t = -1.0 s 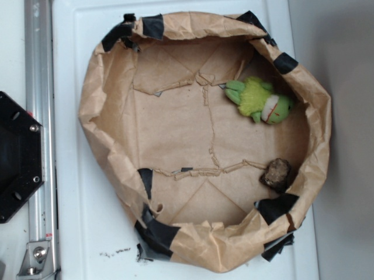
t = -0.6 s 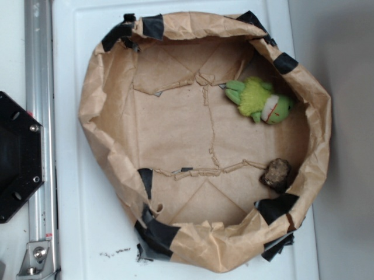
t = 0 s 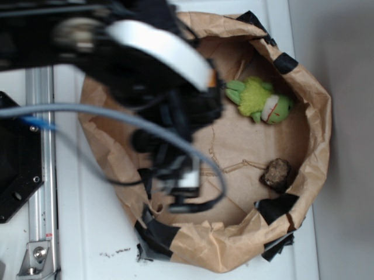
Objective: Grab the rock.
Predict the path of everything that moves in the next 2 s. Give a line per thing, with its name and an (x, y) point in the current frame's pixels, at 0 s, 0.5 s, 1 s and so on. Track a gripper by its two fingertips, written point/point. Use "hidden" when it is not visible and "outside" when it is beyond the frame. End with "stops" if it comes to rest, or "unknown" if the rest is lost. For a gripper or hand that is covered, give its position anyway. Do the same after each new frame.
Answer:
black robot gripper: (202, 87)/(178, 143) (261, 116)/(251, 169) (280, 149)/(269, 195) (256, 154)/(251, 186) (222, 123)/(220, 157)

